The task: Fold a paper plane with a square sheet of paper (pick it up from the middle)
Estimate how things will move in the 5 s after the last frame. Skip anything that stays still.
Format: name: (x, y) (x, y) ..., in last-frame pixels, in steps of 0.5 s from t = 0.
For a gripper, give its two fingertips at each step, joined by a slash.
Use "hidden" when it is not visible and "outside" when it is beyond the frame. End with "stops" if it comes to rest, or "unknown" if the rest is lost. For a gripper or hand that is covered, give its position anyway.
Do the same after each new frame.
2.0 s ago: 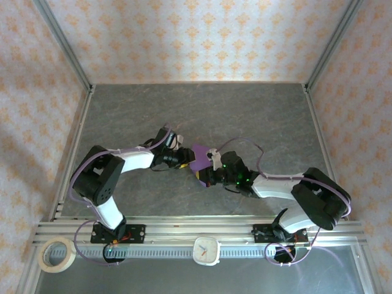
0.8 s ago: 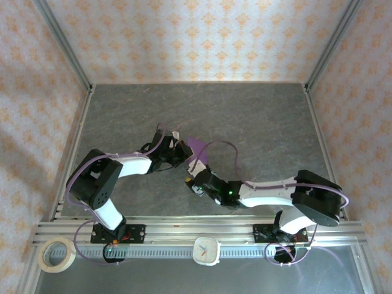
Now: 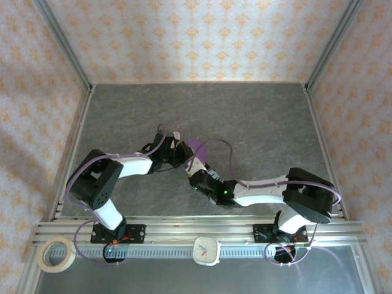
purple paper sheet: (197, 156) (197, 156) (195, 159) (192, 164) stops
robot's left gripper: (194, 154)/(194, 154) (194, 154)/(194, 154) (188, 156)/(195, 151) (178, 145)/(183, 142) (196, 149)/(196, 149) (195, 156)/(195, 156) stops
robot's right gripper: (194, 173)/(201, 167) (195, 171)/(199, 168) (192, 176)/(193, 175) (188, 179)/(188, 179) (190, 180)/(190, 180) (190, 180)/(190, 180) (193, 175)/(193, 175) (195, 174)/(195, 174) (197, 173)/(198, 173) stops

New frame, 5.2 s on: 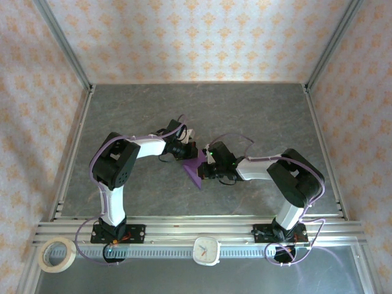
robot's left gripper: (197, 156)/(197, 156) (197, 156)/(197, 156) (197, 156)/(197, 156) (197, 156)/(197, 156) (197, 156)/(198, 155) (188, 146)/(194, 145) (188, 161)/(188, 161) (191, 167)/(191, 167) stops
robot's right gripper: (198, 173)/(198, 173) (199, 173)/(199, 173) (199, 172)/(199, 172) (200, 173)/(200, 173) (199, 173)/(199, 173) (198, 171)/(198, 171) (197, 171)/(197, 171) (196, 170)/(197, 170) (196, 170)/(196, 170) (196, 170)/(196, 170) (193, 165)/(199, 165)

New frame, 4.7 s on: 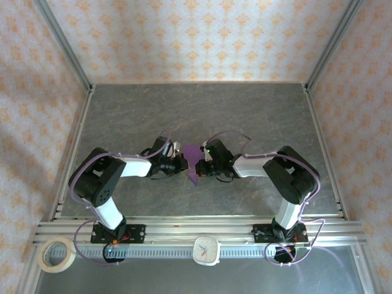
robot's right gripper: (196, 170)/(196, 170) (193, 162)/(196, 162) (189, 174)/(190, 174) (197, 182)/(197, 182) (186, 175)/(186, 175) (196, 186)/(197, 186) (192, 178)/(192, 178) (193, 179)/(193, 179) (196, 181)/(196, 181) (192, 177)/(192, 177) (193, 178)/(193, 178)

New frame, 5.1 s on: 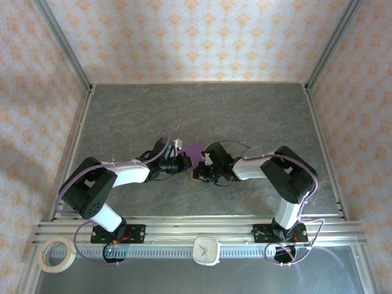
robot's left gripper: (192, 163)/(192, 163) (187, 165)/(187, 165) (181, 162)/(181, 161) (178, 154)/(178, 154) (188, 167)/(188, 167) (188, 166)/(189, 166) (189, 166)/(189, 166) (186, 169)/(186, 169) (175, 156)/(180, 152) (176, 159)/(182, 156) (175, 160)/(181, 157)
robot's right gripper: (193, 178)/(193, 178) (193, 178)/(193, 178) (193, 178)/(193, 178) (194, 178)/(194, 178) (194, 178)/(194, 178) (192, 174)/(192, 174) (200, 184)/(200, 184) (210, 174)/(211, 174) (205, 162)/(211, 164) (200, 169)/(207, 171) (201, 169)/(207, 171)

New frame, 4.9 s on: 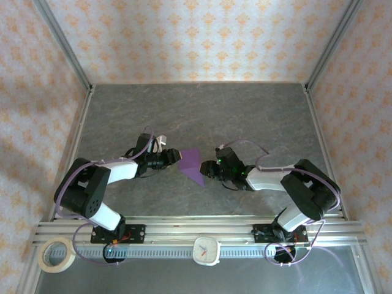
purple paper sheet: (191, 165) (190, 164) (192, 164) (194, 164) (195, 164) (197, 164) (196, 159) (197, 153) stops
robot's left gripper: (175, 160)/(181, 157) (175, 161)/(181, 157) (176, 159)/(183, 156) (177, 159)/(185, 155) (181, 161)/(189, 156) (189, 160)/(193, 157) (191, 151)/(191, 151) (194, 143)/(194, 142) (195, 141)/(198, 139) stops
robot's right gripper: (201, 169)/(207, 170) (197, 168)/(202, 170) (199, 167)/(199, 167) (202, 166)/(202, 166) (206, 165)/(206, 165) (207, 166)/(208, 166) (219, 153)/(227, 155) (218, 155)/(228, 155) (208, 167)/(214, 164) (208, 165)/(212, 162) (209, 164)/(211, 163)

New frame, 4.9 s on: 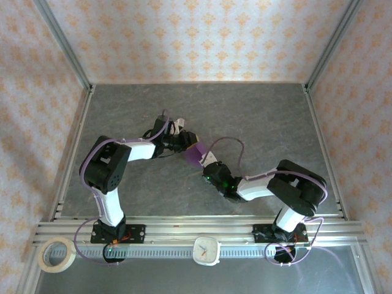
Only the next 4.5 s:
robot's left gripper: (196, 142)/(199, 140) (196, 143)/(198, 141) (196, 143)/(198, 141) (196, 143)/(198, 141) (196, 143)/(198, 142) (192, 144)/(198, 139) (185, 141)/(192, 136) (183, 142)/(191, 136) (185, 145)/(192, 140) (189, 143)/(189, 143)
robot's right gripper: (208, 164)/(211, 163) (208, 163)/(209, 163) (208, 164)/(210, 163) (208, 165)/(210, 164) (209, 165)/(209, 164) (206, 165)/(206, 165) (203, 166)/(203, 166) (203, 166)/(203, 166) (202, 167)/(203, 166) (204, 168)/(207, 165)

